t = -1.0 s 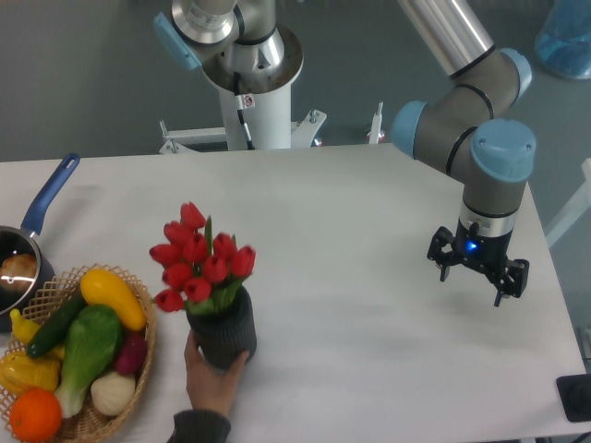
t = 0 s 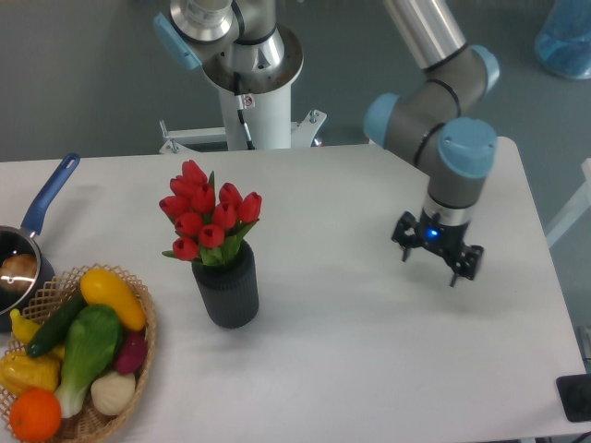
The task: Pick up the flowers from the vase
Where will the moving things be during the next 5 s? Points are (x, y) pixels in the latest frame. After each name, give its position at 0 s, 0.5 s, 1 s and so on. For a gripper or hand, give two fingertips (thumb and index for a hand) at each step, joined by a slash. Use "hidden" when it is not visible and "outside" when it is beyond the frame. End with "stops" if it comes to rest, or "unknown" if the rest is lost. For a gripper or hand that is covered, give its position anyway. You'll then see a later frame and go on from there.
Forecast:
red tulip bouquet: (211, 224) (211, 224) (211, 224) (211, 224) (211, 225) (210, 228) (202, 225) (201, 210) (199, 191) (203, 183) (220, 198)
dark ribbed vase: (226, 284) (226, 284) (226, 284) (226, 284) (226, 284) (226, 284) (225, 280) (226, 281) (227, 303) (231, 326) (241, 332)
gripper: (453, 281)/(408, 258) (398, 274)/(355, 248) (343, 262)/(299, 232) (308, 247)/(264, 215) (259, 244)/(220, 208) (235, 253)/(206, 219) (219, 241)/(219, 241) (218, 230)/(218, 230) (212, 199)/(212, 199) (216, 198)/(216, 198) (234, 218)/(234, 218)

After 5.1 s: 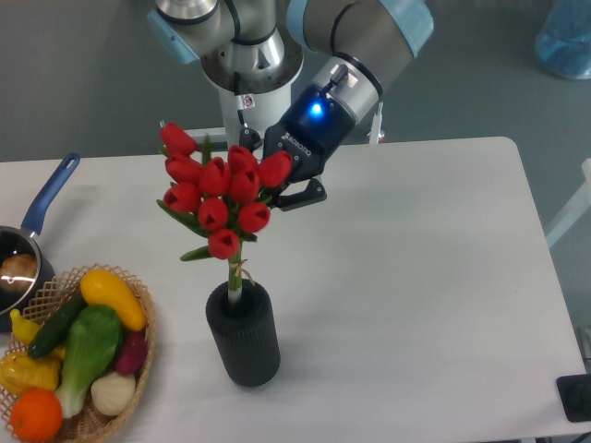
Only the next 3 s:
red tulip bouquet: (224, 201) (237, 211) (250, 227) (256, 213) (264, 188) (358, 195) (433, 226)
dark ribbed vase: (243, 333) (244, 335) (244, 338) (244, 338) (244, 338) (236, 313) (224, 270)
human hand: outside outside outside outside outside (253, 374)/(200, 346) (246, 310)/(190, 288)
gripper: (238, 220)/(238, 220) (244, 224)/(244, 224) (264, 251)/(264, 251) (269, 242)/(269, 242) (264, 214)/(264, 214) (382, 192)/(382, 192) (448, 228)/(448, 228)

